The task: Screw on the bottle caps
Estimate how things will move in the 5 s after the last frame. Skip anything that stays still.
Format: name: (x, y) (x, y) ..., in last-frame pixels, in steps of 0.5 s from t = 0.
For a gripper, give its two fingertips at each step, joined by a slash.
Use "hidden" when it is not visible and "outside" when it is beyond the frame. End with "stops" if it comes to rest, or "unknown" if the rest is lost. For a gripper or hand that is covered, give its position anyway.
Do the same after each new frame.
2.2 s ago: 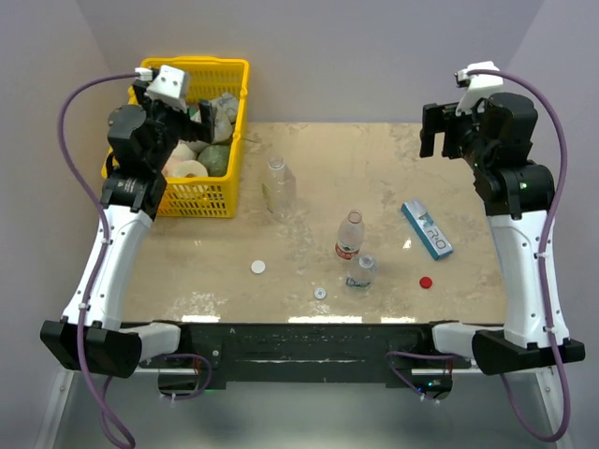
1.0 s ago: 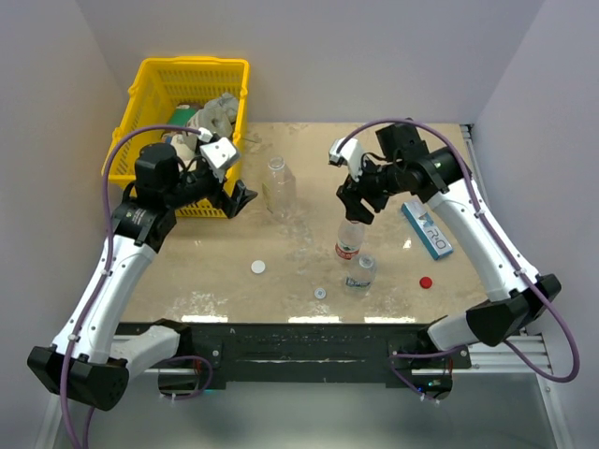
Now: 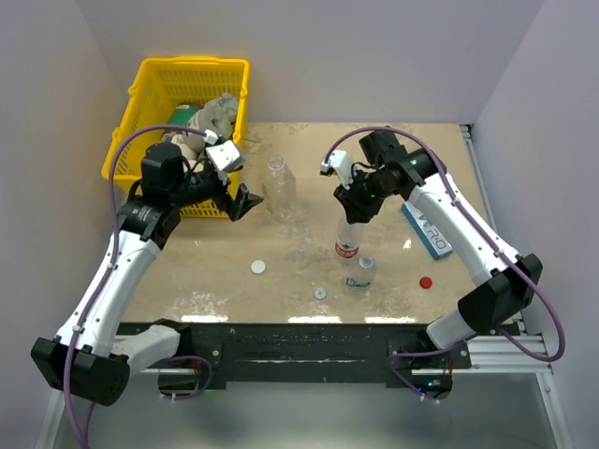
clear bottle with red label: (349, 237) (325, 223) (310, 215) (309, 216) (308, 218) stops
robot's left gripper: (243, 167)/(263, 198) (300, 205)/(307, 242) (316, 206)/(324, 242) (321, 215)/(325, 239) (317, 226)/(320, 239) (312, 228)/(315, 241) stops
robot's right gripper: (350, 219)/(354, 211) (339, 199)/(342, 189) (329, 199)/(331, 190) (324, 201)/(327, 192) (340, 193)/(353, 169) (406, 289)/(421, 270) (417, 291)/(429, 274) (422, 292)/(431, 274) (423, 292)/(429, 276) (424, 289)/(428, 276) (426, 285)/(428, 277)

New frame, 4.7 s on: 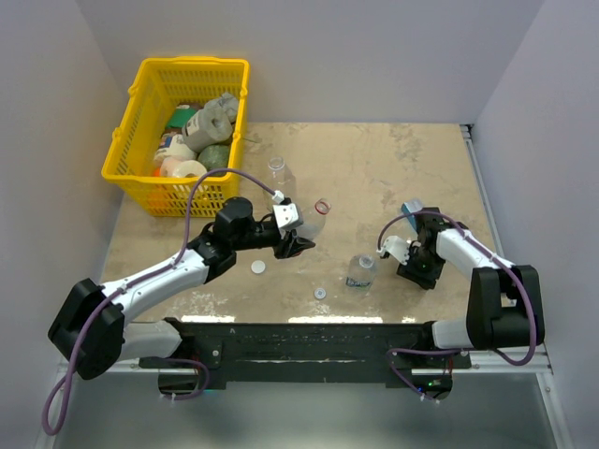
clear bottle with red label: (308, 223) (308, 223) (308, 224) (306, 226) (304, 228) (303, 228) (302, 228) (303, 228) (301, 228) (297, 225) (295, 227)
red bottle cap: hidden hidden hidden (336, 213) hidden hidden hidden (322, 219) hidden hidden hidden
robot's left gripper: (312, 232)/(315, 243) (312, 232)/(315, 244) (311, 226)/(314, 239) (306, 227)/(307, 240) (305, 227)/(306, 240) (304, 226)/(306, 239) (303, 227)/(305, 240) (302, 227)/(304, 240) (302, 225)/(303, 237) (298, 221)/(301, 234) (293, 218)/(299, 229)
robot's right gripper: (425, 288)/(428, 277) (430, 266)/(434, 256) (396, 191)/(399, 178) (354, 213)/(350, 199) (339, 224)/(334, 211) (336, 222)/(331, 210) (333, 222)/(328, 210) (333, 223)/(327, 211) (331, 223)/(325, 211) (324, 218)/(320, 206) (295, 208)/(297, 197)

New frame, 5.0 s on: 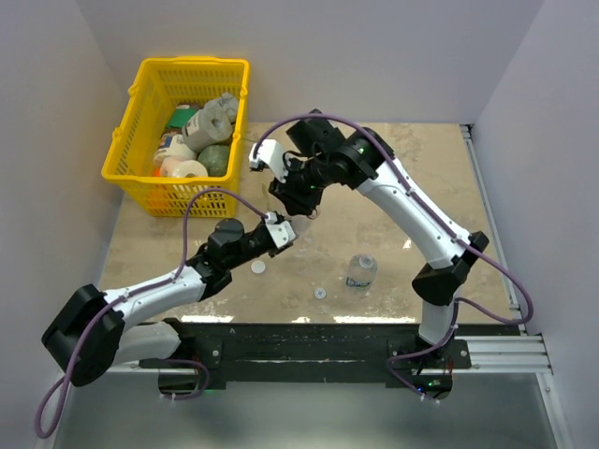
clear bottle with red label: (295, 227) (291, 223) (282, 206) (287, 197) (290, 194) (293, 192) (296, 189) (296, 189) (297, 190) (299, 217) (304, 235)
red bottle cap: hidden (318, 175) hidden hidden hidden hidden hidden hidden hidden hidden (377, 212)
robot's left gripper: (295, 217)/(301, 229) (292, 220)/(299, 231) (284, 209)/(292, 220) (288, 203)/(296, 214) (291, 194)/(299, 205) (293, 195)/(301, 206) (294, 196)/(302, 207) (295, 197)/(303, 208) (295, 197)/(303, 208) (296, 219)/(301, 232) (304, 233)/(306, 246)
robot's right gripper: (291, 210)/(294, 200) (323, 179)/(328, 169) (370, 226)/(377, 219) (369, 244)/(375, 238) (371, 245)/(382, 233) (375, 245)/(382, 230) (376, 245)/(380, 231) (376, 244)/(380, 232) (377, 242)/(379, 233) (381, 214)/(384, 204) (379, 226)/(376, 214)

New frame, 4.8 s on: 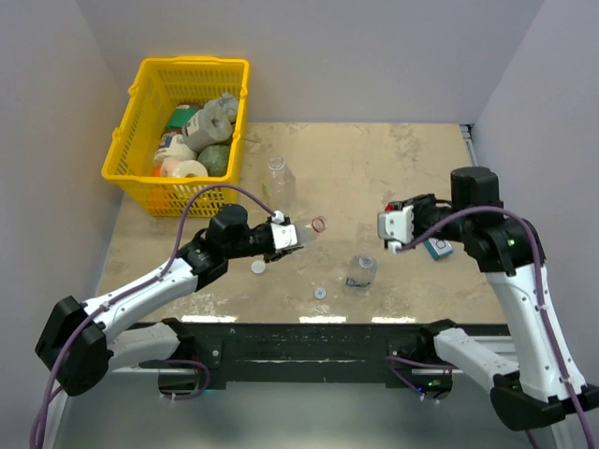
red bottle cap: (389, 209) (361, 216) (343, 223) hidden hidden hidden hidden hidden hidden hidden hidden
robot's right gripper: (389, 216)/(388, 204) (359, 228)/(353, 217) (338, 234)/(331, 224) (333, 231)/(326, 220) (332, 227)/(326, 216) (332, 227)/(326, 216) (331, 227)/(325, 216) (332, 230)/(326, 219) (328, 222)/(322, 210) stops

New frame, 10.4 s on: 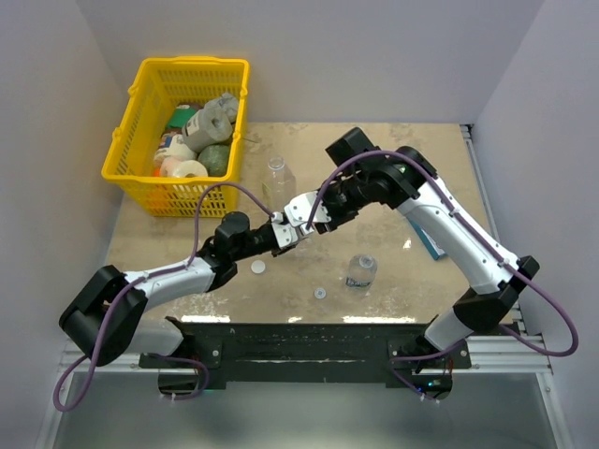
red bottle cap: hidden hidden hidden hidden hidden hidden (312, 198) (314, 208) (316, 220) (316, 227) (318, 226)
robot's left gripper: (304, 223)/(308, 235) (304, 225)/(307, 237) (301, 221)/(306, 233) (295, 217)/(300, 228) (294, 219)/(301, 229) (298, 222)/(305, 232) (309, 221)/(316, 231) (313, 225)/(319, 235) (309, 234)/(312, 246) (310, 236)/(312, 248) (312, 231)/(314, 243)
robot's right gripper: (322, 220)/(316, 209) (323, 223)/(317, 212) (319, 219)/(315, 208) (312, 214)/(312, 203) (306, 210)/(309, 200) (303, 206)/(307, 197) (286, 214)/(296, 191) (281, 187)/(293, 164) (335, 193)/(333, 164) (330, 225)/(316, 205) (328, 230)/(314, 216)

